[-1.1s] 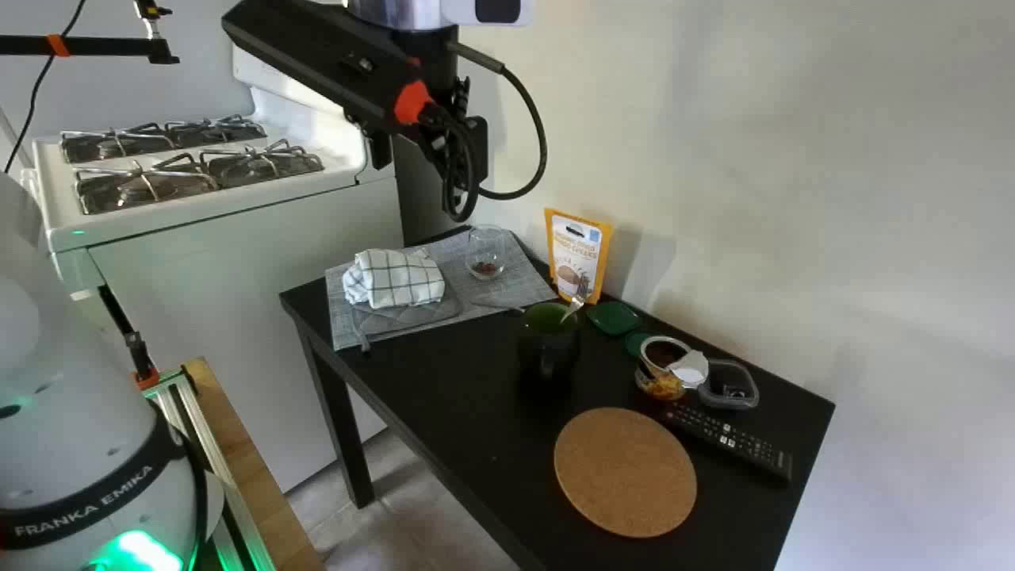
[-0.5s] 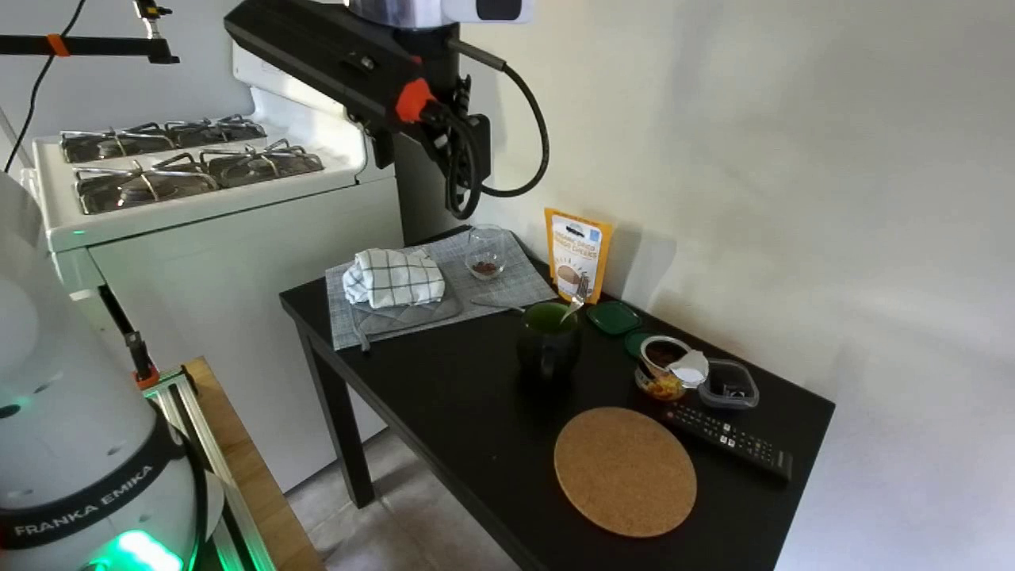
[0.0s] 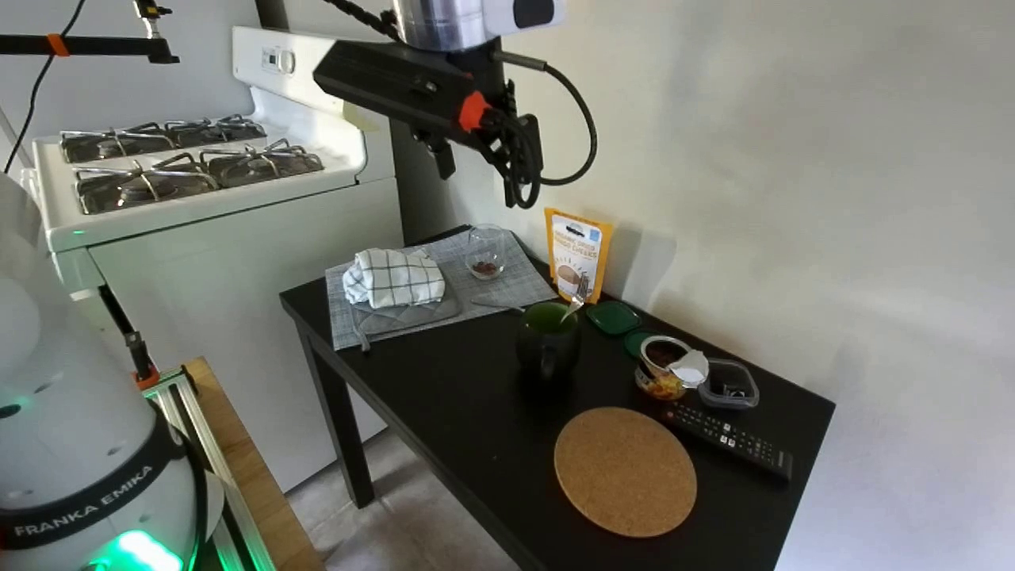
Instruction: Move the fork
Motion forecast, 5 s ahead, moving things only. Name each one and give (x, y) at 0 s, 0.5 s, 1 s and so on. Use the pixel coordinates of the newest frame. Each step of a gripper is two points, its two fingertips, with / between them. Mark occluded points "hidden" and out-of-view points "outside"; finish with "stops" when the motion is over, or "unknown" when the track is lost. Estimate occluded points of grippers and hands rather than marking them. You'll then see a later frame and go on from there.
silver fork: (565, 317) (565, 317) (565, 317) (565, 317) (565, 317) (565, 317) hidden hidden hidden (562, 316) (565, 296)
gripper: (514, 207)/(454, 183) (525, 296)/(481, 264) (529, 287)/(484, 256) (540, 305)/(499, 272) (564, 319)/(536, 296) (572, 318)/(547, 300) (567, 316)/(548, 303) (566, 330)/(552, 319) (571, 325)/(561, 318) (564, 320)/(561, 318) (570, 283)/(566, 281)

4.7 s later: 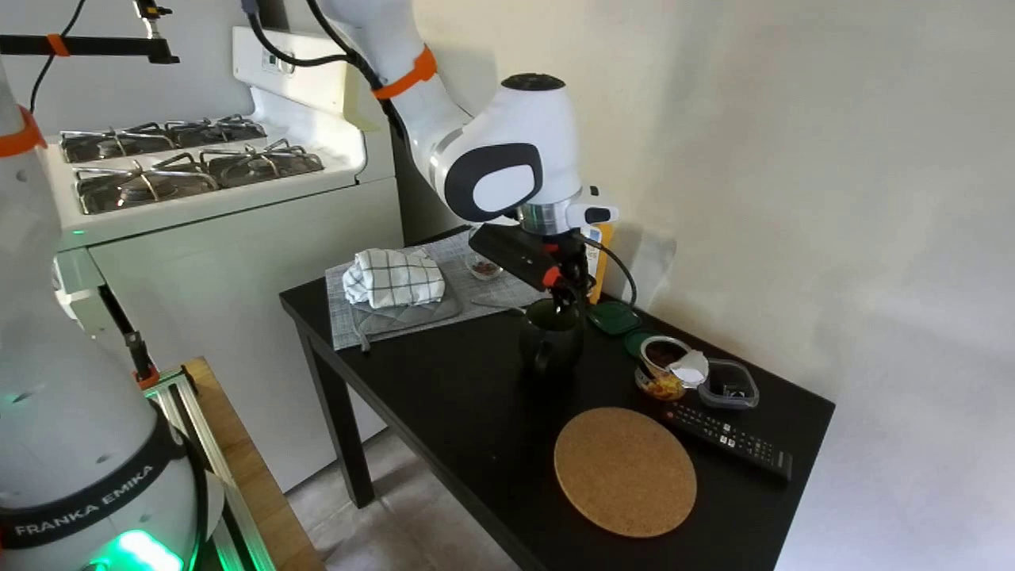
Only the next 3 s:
silver fork: (563, 314) (567, 280) (569, 322) (560, 373) (565, 433) (590, 443) (606, 449)
gripper: (565, 309)/(561, 307) (579, 257)/(575, 255) (601, 294)/(597, 291) (581, 358)/(576, 353) (583, 422)/(579, 417) (619, 462)/(615, 457) (634, 435)/(623, 417)

